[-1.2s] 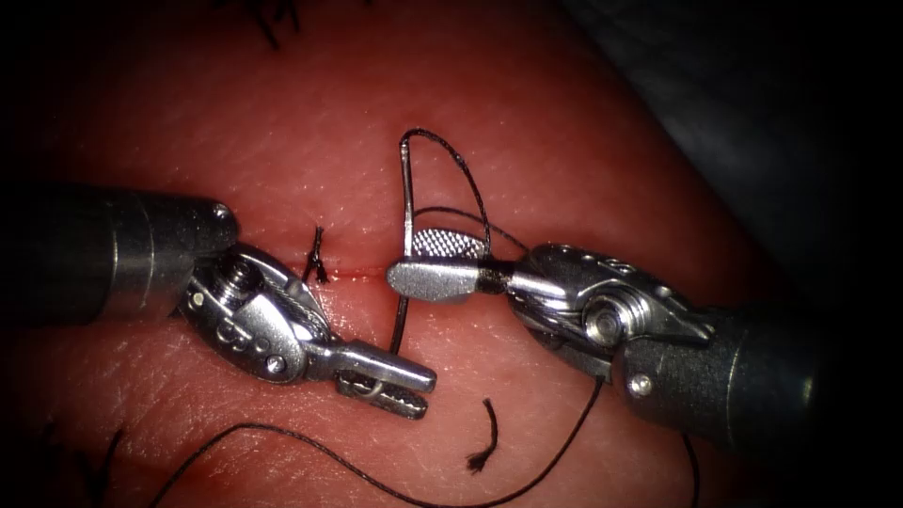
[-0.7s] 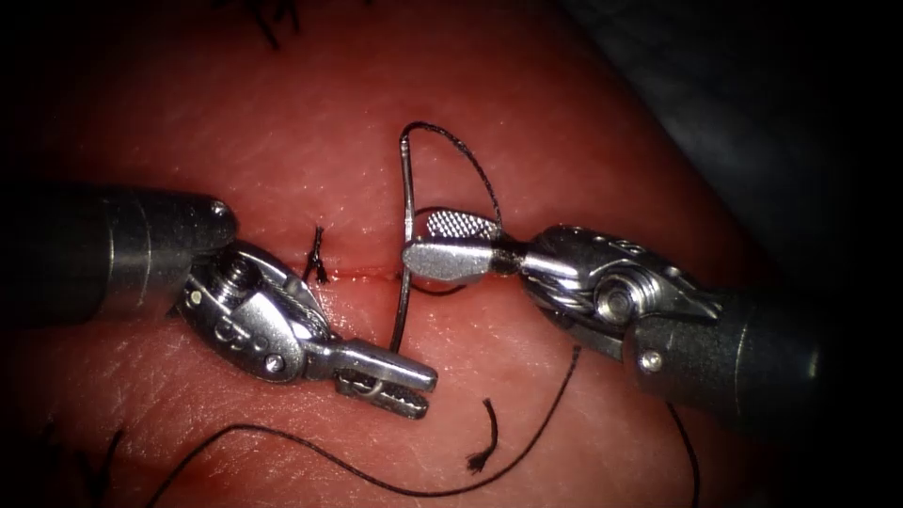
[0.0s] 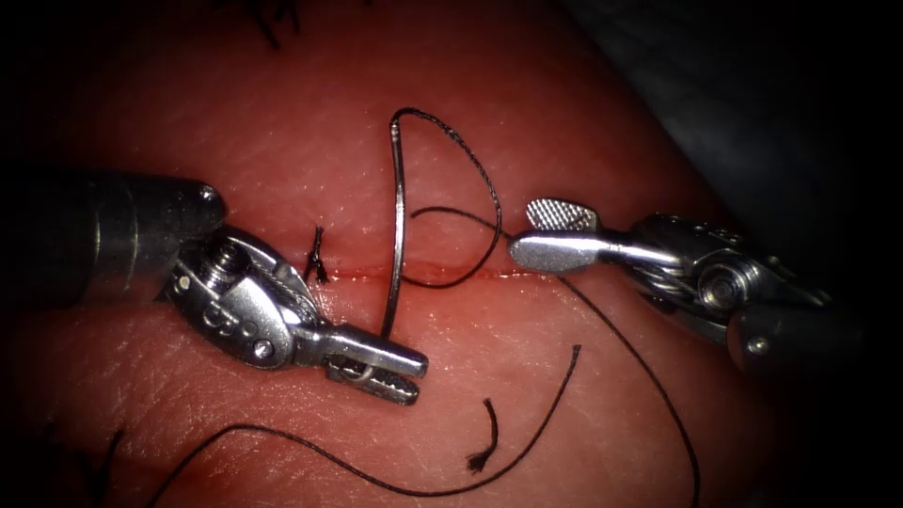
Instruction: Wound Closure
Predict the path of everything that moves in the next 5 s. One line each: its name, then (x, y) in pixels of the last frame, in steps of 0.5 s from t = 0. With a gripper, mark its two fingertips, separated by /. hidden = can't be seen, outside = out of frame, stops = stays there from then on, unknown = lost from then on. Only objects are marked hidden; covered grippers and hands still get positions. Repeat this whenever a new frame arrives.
curved suture needle: (395, 255) (405, 248) (409, 257) (414, 267) (423, 272) (436, 275) (441, 278) (454, 280) (468, 273) (487, 273) (503, 283)
black suture thread: (526, 264) (530, 261) (532, 264) (535, 267) (538, 266) (542, 266) (542, 269) (545, 270) (549, 264) (554, 264) (559, 270)
left gripper: (426, 364)/(416, 395) (438, 353)/(428, 384) (438, 365)/(428, 395) (440, 377)/(430, 405) (449, 383)/(437, 410) (462, 386)/(450, 414) (466, 390)/(454, 418) (467, 349)/(442, 434) (452, 305)/(420, 450) (425, 285)/(410, 436) (403, 291)/(406, 394)
right gripper: (509, 250)/(528, 212) (501, 281)/(520, 235) (459, 289)/(482, 241) (437, 267)/(463, 226) (434, 248)/(459, 215) (415, 251)/(440, 222) (396, 246)/(412, 228) (410, 240)/(418, 230) (425, 227)/(433, 216) (448, 213)/(455, 196) (468, 210)/(473, 189)

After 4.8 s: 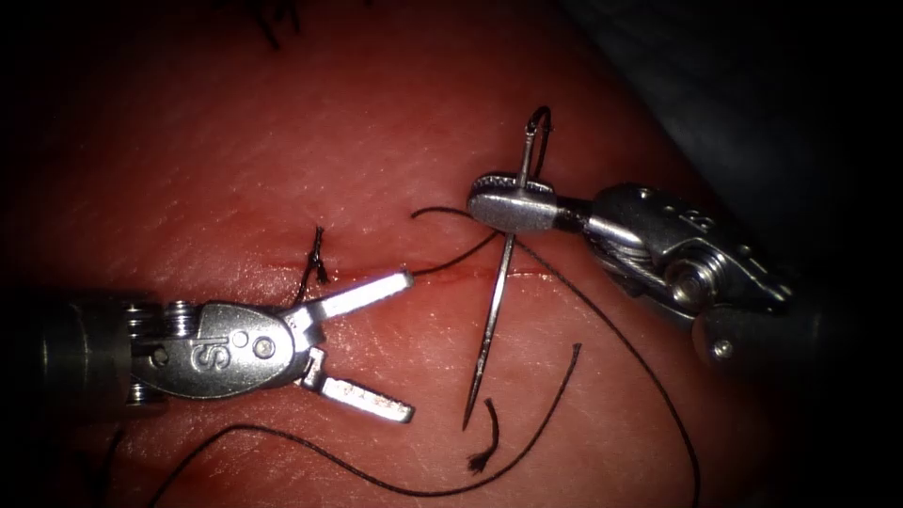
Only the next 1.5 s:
curved suture needle: (502, 278) (505, 294) (503, 302) (501, 309)
left gripper: (409, 279)/(412, 415) (391, 313)/(393, 353) (384, 298)/(386, 319) (380, 275)/(380, 289)

